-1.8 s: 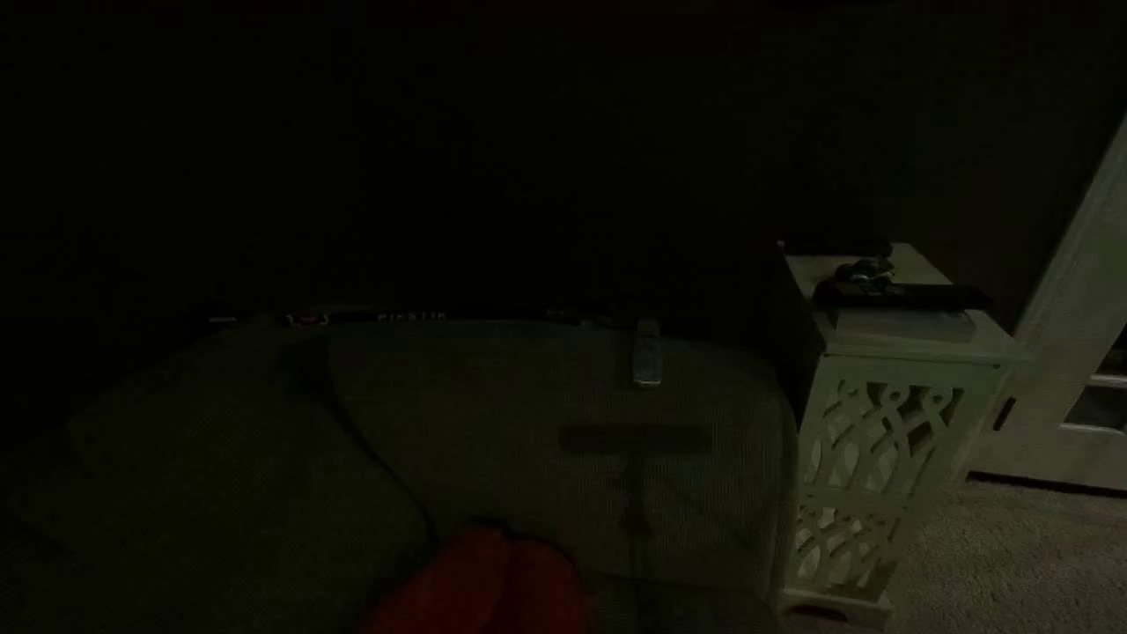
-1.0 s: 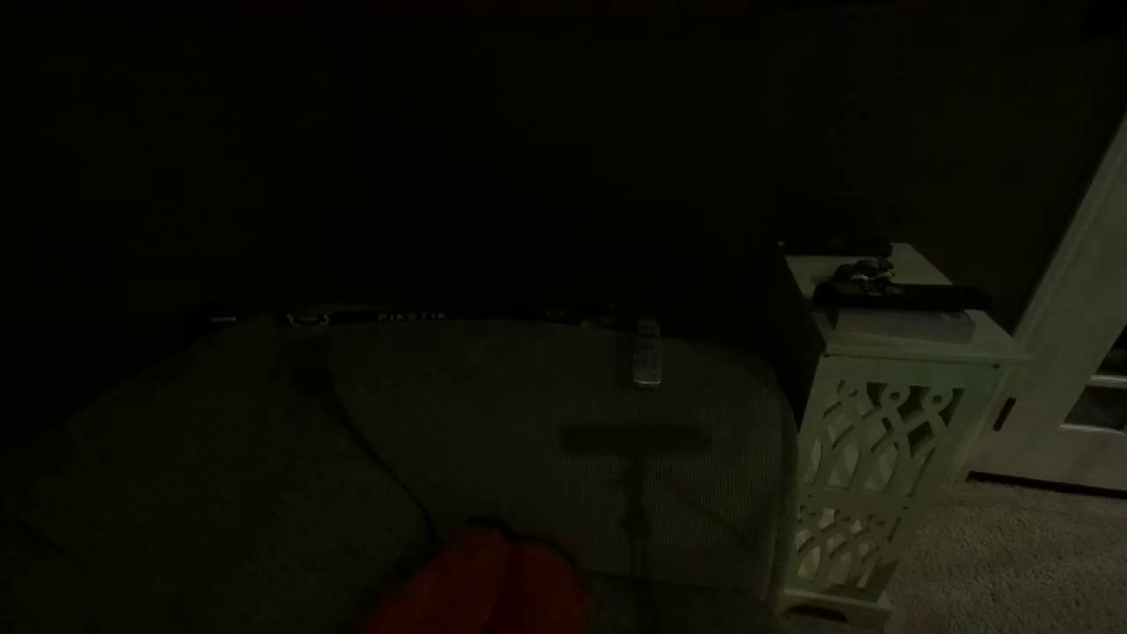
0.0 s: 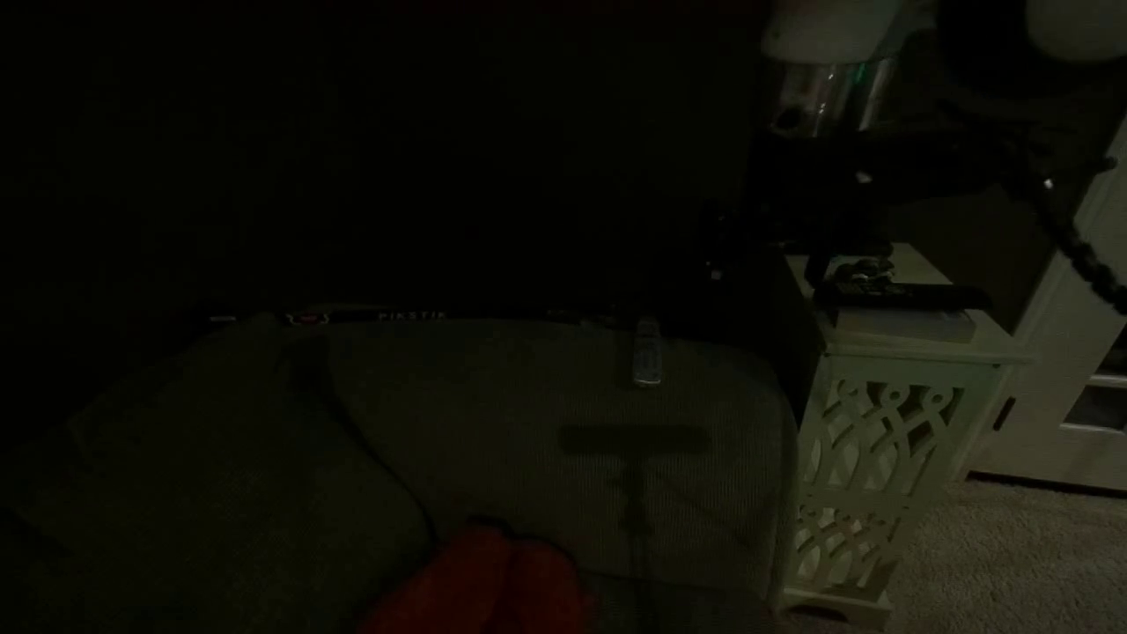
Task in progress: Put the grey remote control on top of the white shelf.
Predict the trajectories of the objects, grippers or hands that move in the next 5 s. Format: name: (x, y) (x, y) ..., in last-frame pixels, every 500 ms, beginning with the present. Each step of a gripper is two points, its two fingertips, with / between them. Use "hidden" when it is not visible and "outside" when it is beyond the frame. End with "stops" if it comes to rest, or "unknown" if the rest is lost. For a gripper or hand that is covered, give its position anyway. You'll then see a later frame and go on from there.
grey remote control: (646, 352) (646, 352) (646, 352) (646, 352) (646, 352) (646, 352) (648, 351) (655, 349) (656, 349) (663, 334) (705, 262)
gripper: (809, 280)/(725, 291) (775, 328)/(698, 342) (746, 344)/(669, 345) (688, 322)/(625, 317) (682, 328)/(622, 322) (672, 344)/(620, 335) (666, 347)/(616, 339) (676, 336)/(628, 332) (679, 346)/(638, 348) (672, 350)/(644, 352) (695, 276)/(664, 275)

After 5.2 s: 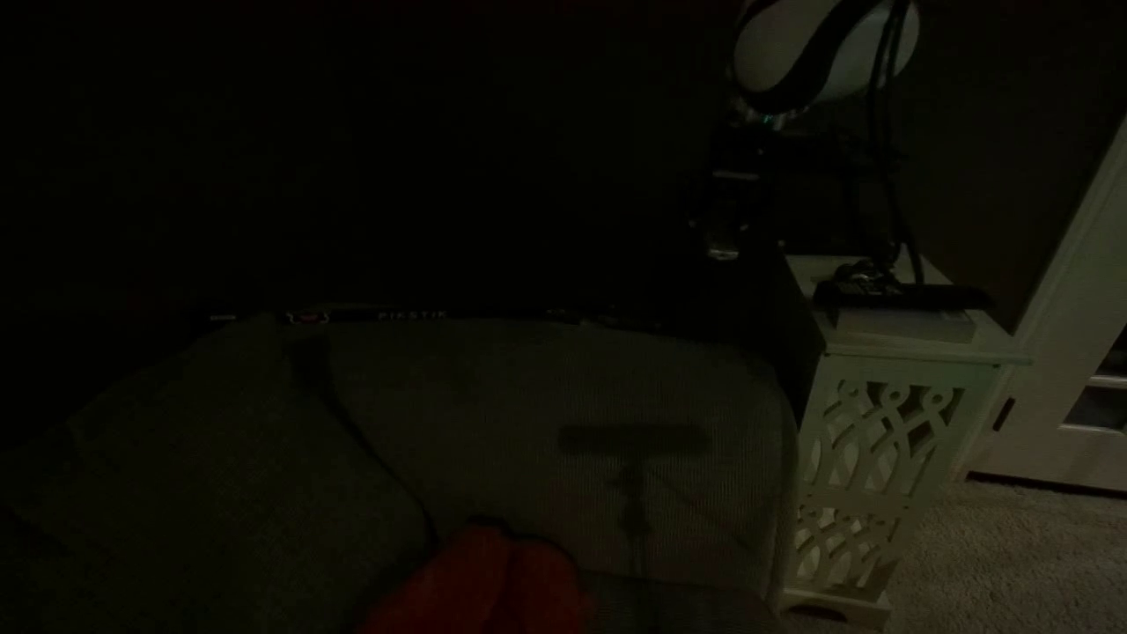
grey remote control: (722, 232) (856, 218) (869, 212) (876, 216) (892, 223) (908, 230) (926, 236) (943, 242) (933, 252) (923, 262) (916, 272)
gripper: (729, 244)/(697, 242) (885, 222)/(848, 218) (879, 226)/(842, 222) (885, 209)/(853, 207) (911, 230)/(881, 231) (922, 232)/(891, 235) (968, 234)/(935, 239) (975, 250)/(941, 256) (962, 266)/(928, 269) (947, 270)/(914, 271) (944, 270)/(912, 271)

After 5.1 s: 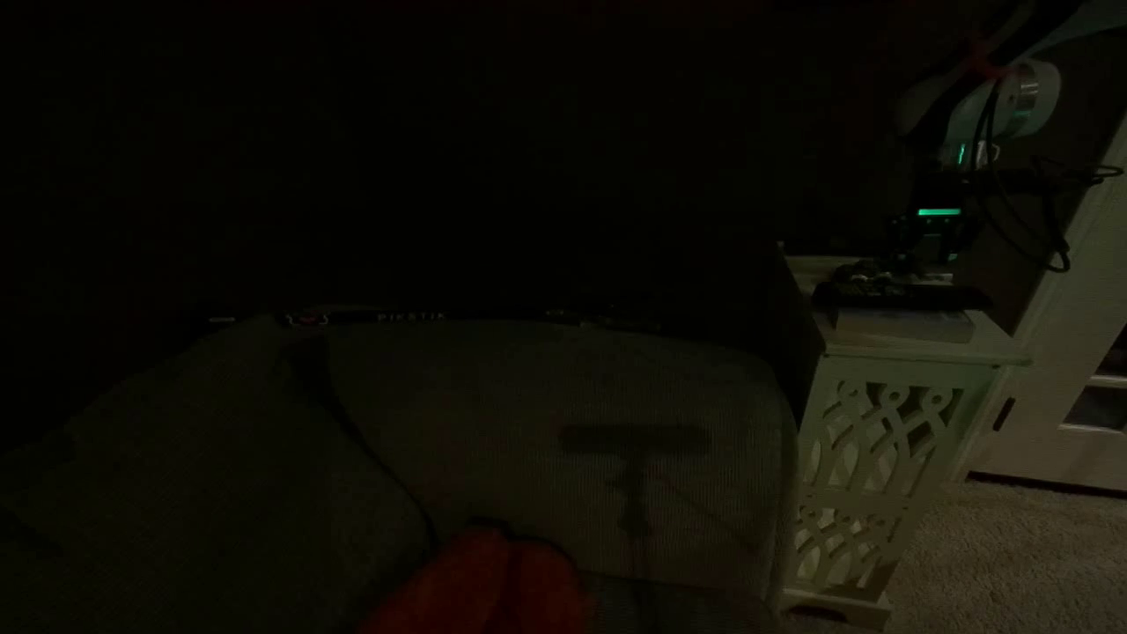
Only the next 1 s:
gripper: (944, 271)/(911, 272) (944, 278)/(910, 279) (967, 247)/(910, 247)

